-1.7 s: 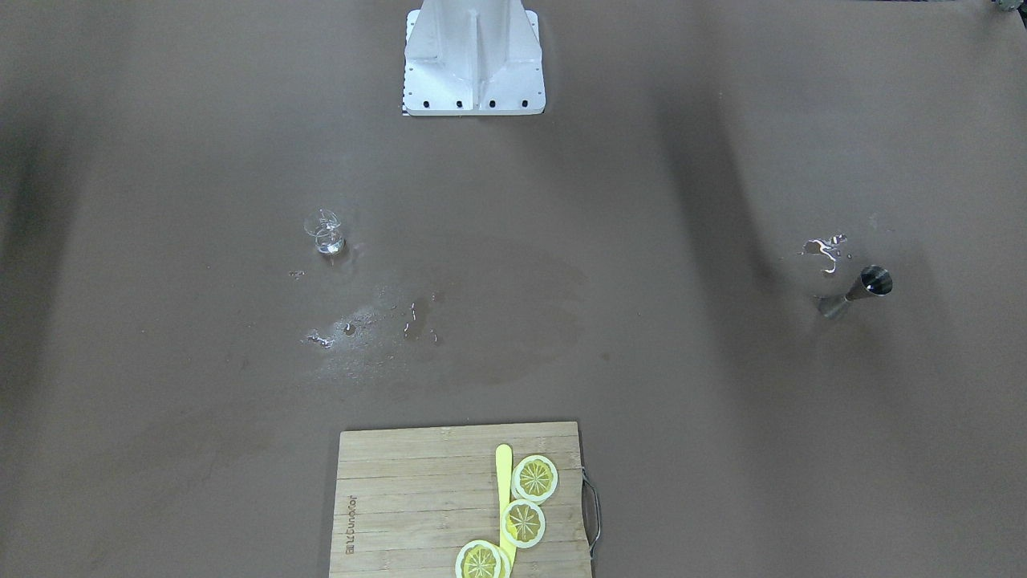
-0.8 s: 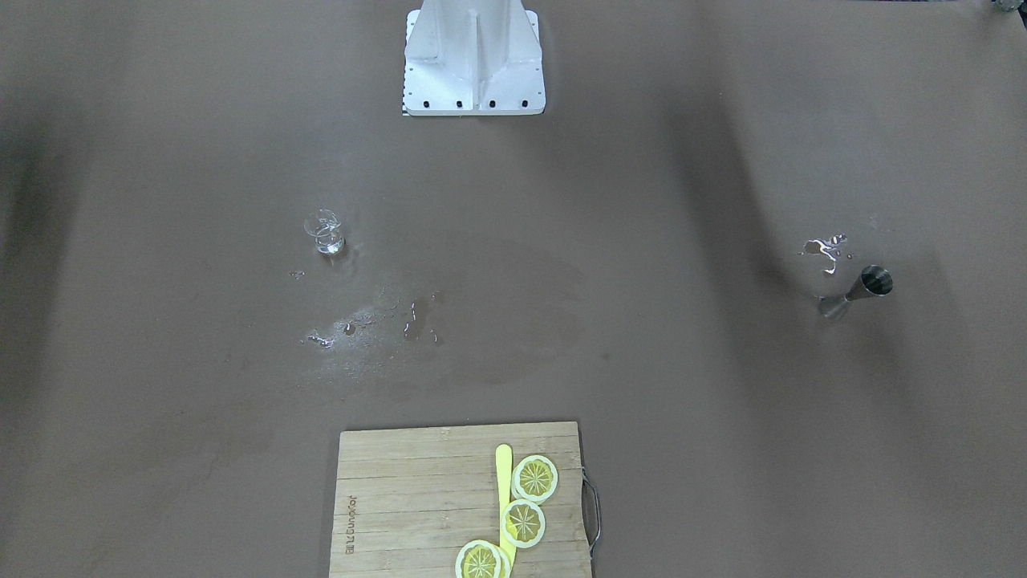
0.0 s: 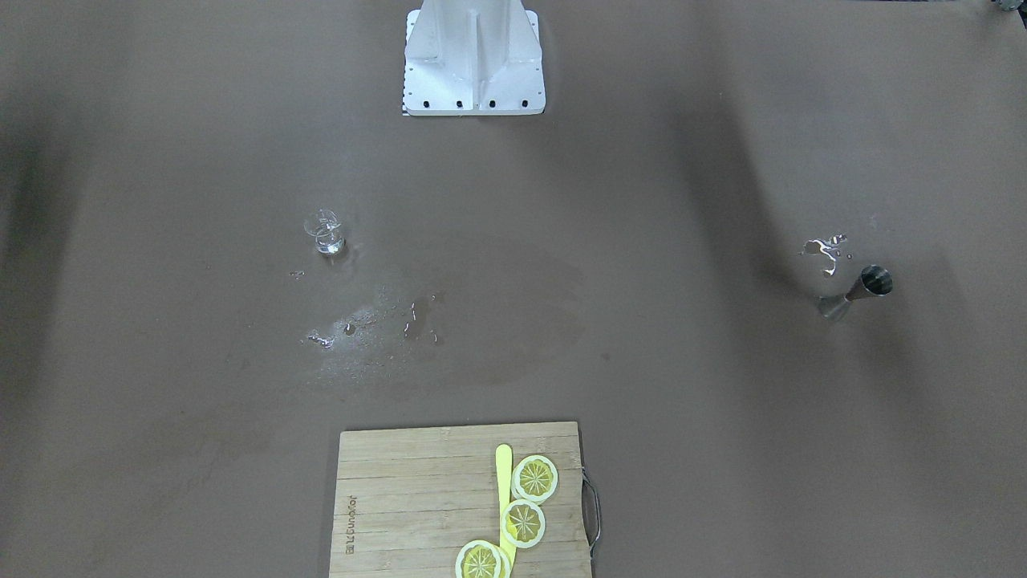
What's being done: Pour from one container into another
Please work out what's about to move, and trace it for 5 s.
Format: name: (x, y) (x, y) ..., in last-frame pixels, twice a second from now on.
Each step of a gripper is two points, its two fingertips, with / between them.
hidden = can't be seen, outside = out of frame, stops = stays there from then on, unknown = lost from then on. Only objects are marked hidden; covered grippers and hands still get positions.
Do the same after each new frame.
robot's right gripper: outside outside outside outside outside outside outside outside outside outside (24, 257)/outside

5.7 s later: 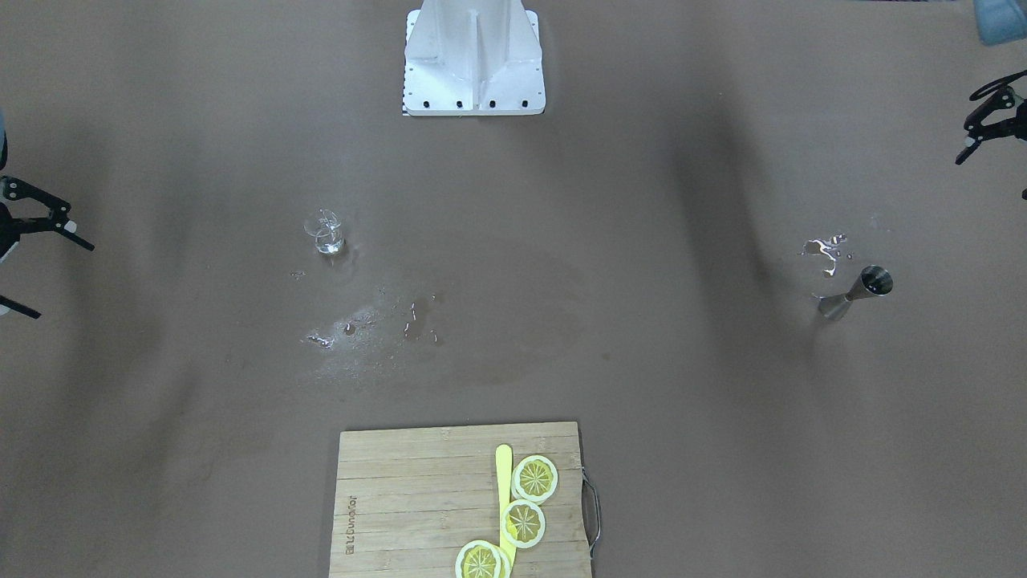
small clear glass measuring cup: (326, 233) (326, 233) (326, 233) (326, 233) (326, 233) (326, 233) (326, 233) (326, 233) (326, 233) (318, 237) (301, 246)
robot's left gripper: (1004, 200)/(943, 167) (988, 183)/(919, 163) (969, 172)/(898, 150) (967, 185)/(901, 170) (932, 172)/(867, 165) (898, 168)/(837, 163) (874, 178)/(816, 177) (864, 194)/(809, 195) (874, 220)/(822, 227) (868, 252)/(821, 263) (869, 282)/(826, 295)
robot's right gripper: (109, 238)/(63, 300) (186, 216)/(157, 273) (240, 198)/(223, 251) (258, 184)/(248, 233) (279, 184)/(271, 231) (296, 198)/(290, 244) (312, 207)/(305, 253) (319, 208)/(314, 254) (329, 208)/(324, 252) (331, 210)/(327, 248) (327, 225)/(323, 249)

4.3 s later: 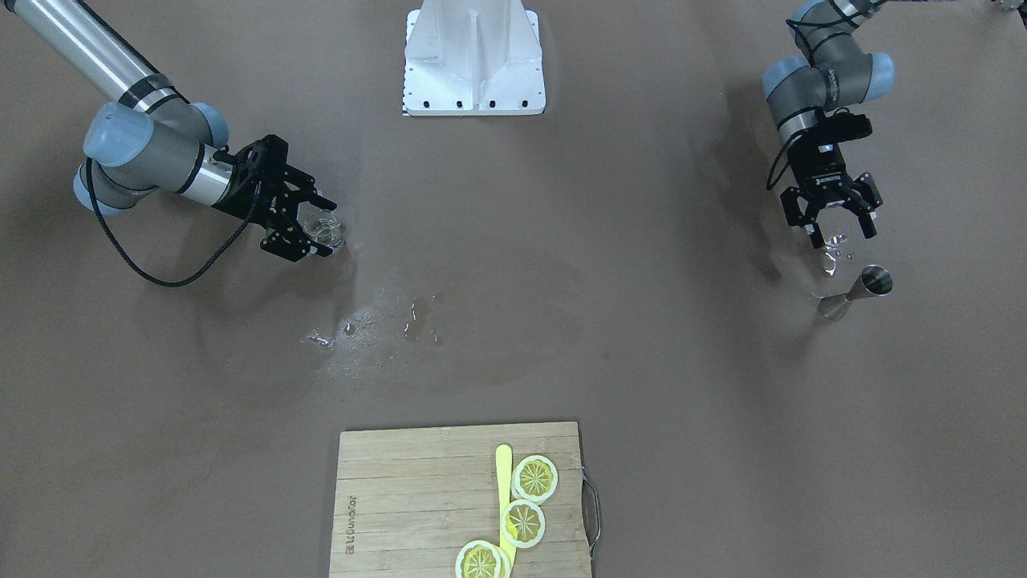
small clear glass measuring cup: (326, 233) (308, 242) (291, 251) (272, 261) (247, 271) (223, 282) (211, 267) (204, 245) (196, 222) (200, 211) (211, 214)
steel double-cone jigger: (855, 292) (855, 292) (855, 292) (844, 293) (796, 294) (749, 295) (668, 290) (576, 283) (483, 275) (428, 275) (423, 284)
robot's left gripper: (871, 239)/(822, 248) (865, 272)/(821, 283) (874, 291)/(833, 306) (869, 303)/(840, 314) (859, 308)/(848, 312) (781, 309)/(766, 312) (644, 321)/(626, 322) (547, 309)/(528, 308) (486, 291)/(467, 288) (430, 297)/(413, 291) (419, 292)/(402, 286)
robot's right gripper: (330, 208)/(326, 250) (331, 220)/(328, 245) (314, 234)/(309, 259) (281, 255)/(275, 282) (258, 268)/(251, 296) (231, 277)/(221, 309) (235, 237)/(224, 273) (203, 205)/(189, 244) (206, 206)/(190, 244) (221, 199)/(206, 238) (228, 196)/(213, 236)

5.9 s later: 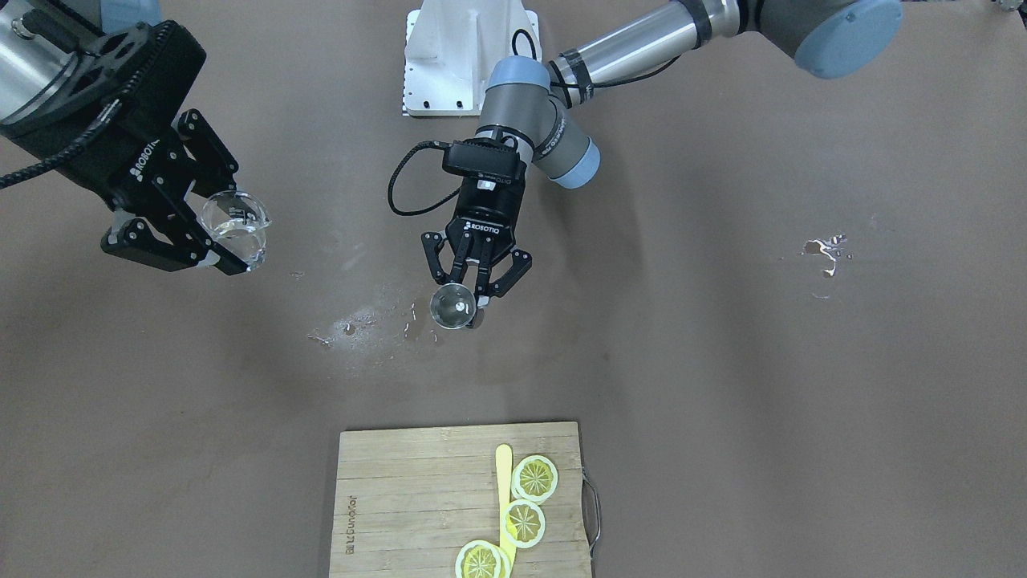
small clear glass measuring cup: (234, 231) (283, 261) (332, 291) (368, 301) (388, 295) (400, 298) (400, 305) stops
robot's right gripper: (250, 219)/(234, 259) (291, 244)/(279, 283) (323, 288)/(315, 330) (363, 293)/(362, 334) (373, 287)/(376, 327) (384, 287)/(390, 326) (382, 290)/(391, 329) (384, 292)/(395, 331) (371, 291)/(384, 331) (373, 295)/(387, 335) (376, 297)/(392, 337)

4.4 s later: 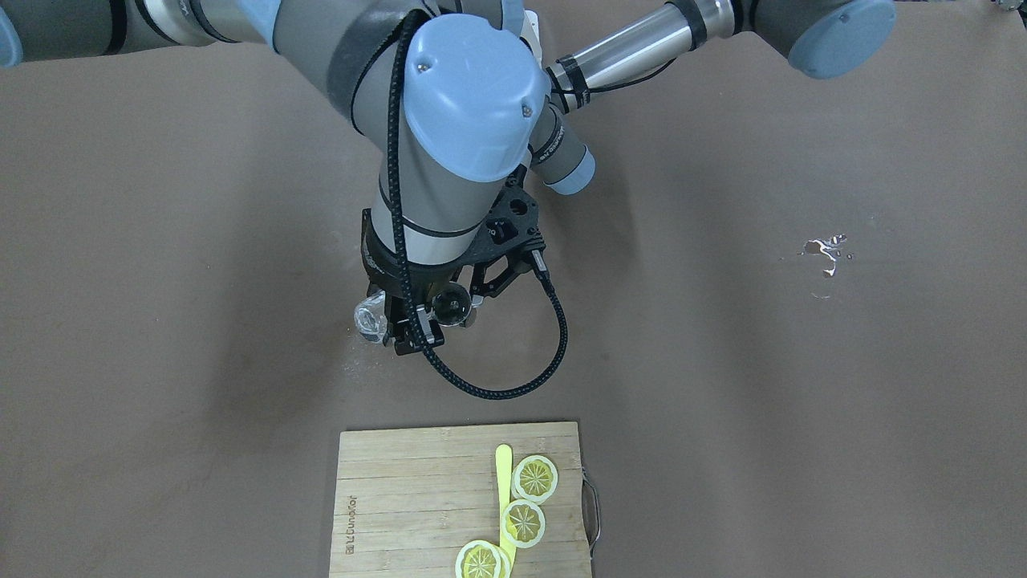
small clear glass measuring cup: (395, 313) (399, 313) (402, 308) (406, 302) (410, 296) (397, 294) (342, 300) (287, 308) (231, 316) (205, 306) (191, 289)
steel double-cone jigger: (452, 305) (452, 305) hidden hidden hidden hidden (457, 302) (508, 283) (563, 262) (632, 242) (708, 224)
robot's left gripper: (455, 325)/(438, 321) (455, 325)/(438, 321) (455, 325)/(438, 321) (455, 325)/(439, 321) (455, 325)/(439, 321) (456, 325)/(439, 321) (461, 324)/(445, 319) (498, 311)/(482, 306) (563, 286)/(546, 281) (627, 265)/(610, 261) (732, 243)/(716, 239)
robot's right gripper: (372, 294)/(386, 334) (376, 298)/(391, 338) (377, 288)/(394, 328) (380, 284)/(398, 323) (393, 276)/(412, 314) (366, 285)/(383, 325) (320, 288)/(329, 331) (259, 299)/(261, 341) (225, 311)/(221, 349) (213, 287)/(210, 322) (198, 275)/(196, 307)

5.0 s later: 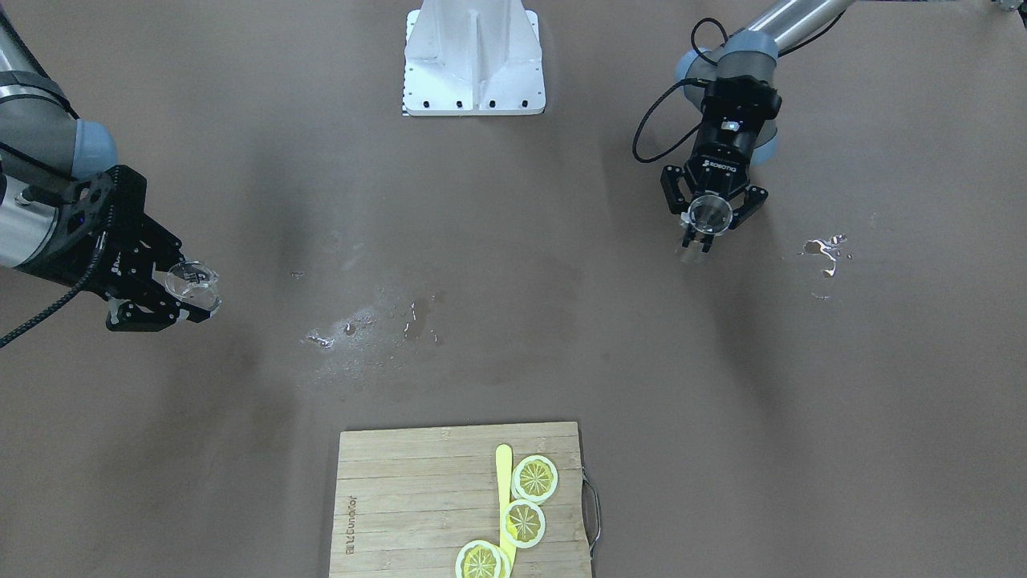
small clear glass measuring cup: (191, 289) (188, 289) (184, 294) (176, 299) (169, 301) (167, 301) (165, 302) (165, 302) (165, 302) (166, 305) (167, 313)
steel double-cone jigger: (704, 225) (790, 210) (844, 217) (872, 228) (876, 239) (877, 246) (878, 252) (876, 251) (875, 251) (872, 251) (867, 254)
robot's left gripper: (727, 244)/(711, 240) (816, 229)/(800, 225) (865, 237)/(850, 235) (879, 241)/(866, 241) (871, 260)/(859, 262) (870, 266)/(857, 269) (889, 264)/(877, 268) (892, 263)/(881, 267) (885, 265)/(874, 268) (881, 266)/(870, 269) (877, 267)/(866, 270)
robot's right gripper: (198, 275)/(196, 307) (195, 281)/(192, 311) (196, 285)/(194, 313) (184, 290)/(182, 318) (178, 290)/(176, 316) (173, 289)/(171, 314) (172, 289)/(170, 314) (170, 289)/(168, 314) (171, 289)/(169, 315) (172, 284)/(169, 321) (170, 279)/(165, 327)

